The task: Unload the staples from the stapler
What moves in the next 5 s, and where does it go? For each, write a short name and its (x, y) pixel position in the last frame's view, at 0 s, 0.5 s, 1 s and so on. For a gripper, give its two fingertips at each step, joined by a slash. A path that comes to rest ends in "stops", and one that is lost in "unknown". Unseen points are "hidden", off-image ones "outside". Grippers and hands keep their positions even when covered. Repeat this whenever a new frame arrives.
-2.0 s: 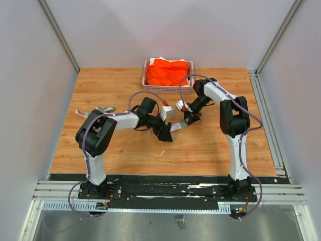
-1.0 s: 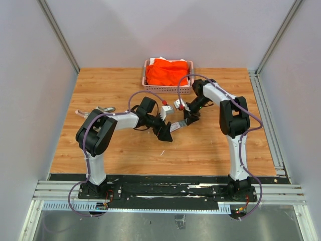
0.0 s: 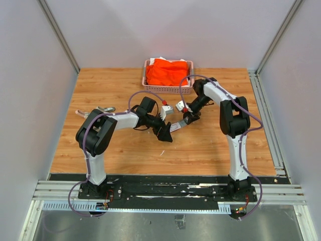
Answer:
robot's right gripper: (187, 124)/(184, 120) (187, 126)/(183, 122) (184, 125)/(182, 120) (185, 126)/(180, 117) (185, 128)/(180, 118) (183, 128)/(180, 120) (183, 126)/(180, 121) (183, 126)/(180, 121) (184, 127)/(181, 121) (186, 128)/(182, 119) (196, 120)/(194, 109)

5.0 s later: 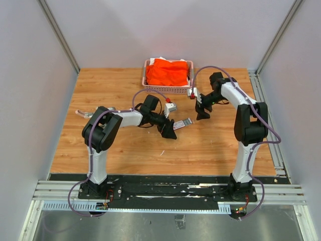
robot's right gripper: (197, 119)/(195, 109) (201, 119)/(208, 112) (196, 119)/(205, 112) (188, 120)/(198, 115) (186, 121)/(195, 116) (192, 121)/(201, 117) (192, 121)/(202, 116) (189, 120)/(199, 115) (185, 120)/(195, 115) stops

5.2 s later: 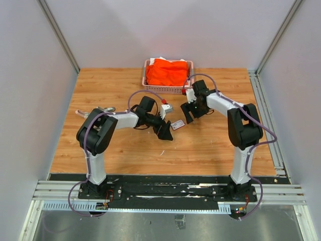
robot's left gripper: (168, 130)/(173, 139) (156, 125)/(162, 135) (151, 123)/(156, 134) (150, 121)/(156, 133) (150, 121)/(156, 132) (147, 120)/(156, 131) (146, 119)/(155, 129) (146, 120)/(155, 130) (146, 120)/(154, 130) (133, 111)/(142, 123) (124, 117)/(133, 130)
robot's right gripper: (188, 122)/(198, 117) (187, 120)/(196, 115) (176, 126)/(186, 121) (173, 126)/(183, 121) (171, 127)/(180, 123) (170, 128)/(180, 123) (169, 129)/(178, 124) (170, 129)/(179, 124) (173, 121)/(181, 112) (185, 126)/(185, 110) (184, 132)/(177, 119)

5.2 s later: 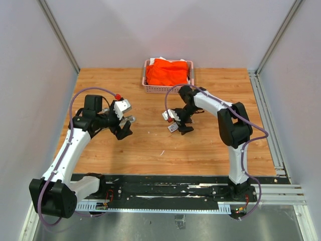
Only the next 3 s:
small white and red staple box: (175, 127) (175, 127) (173, 120) (172, 112) (171, 107) stops
robot's left gripper: (124, 118)/(133, 132) (124, 119)/(132, 133) (123, 118)/(132, 132) (122, 119)/(131, 132) (121, 119)/(130, 133) (114, 118)/(126, 131) (95, 119)/(113, 125)
robot's right gripper: (182, 135)/(174, 122) (179, 134)/(173, 124) (176, 124)/(174, 117) (175, 110)/(175, 103) (178, 115)/(179, 105) (198, 105)/(208, 94) (225, 126)/(242, 119)

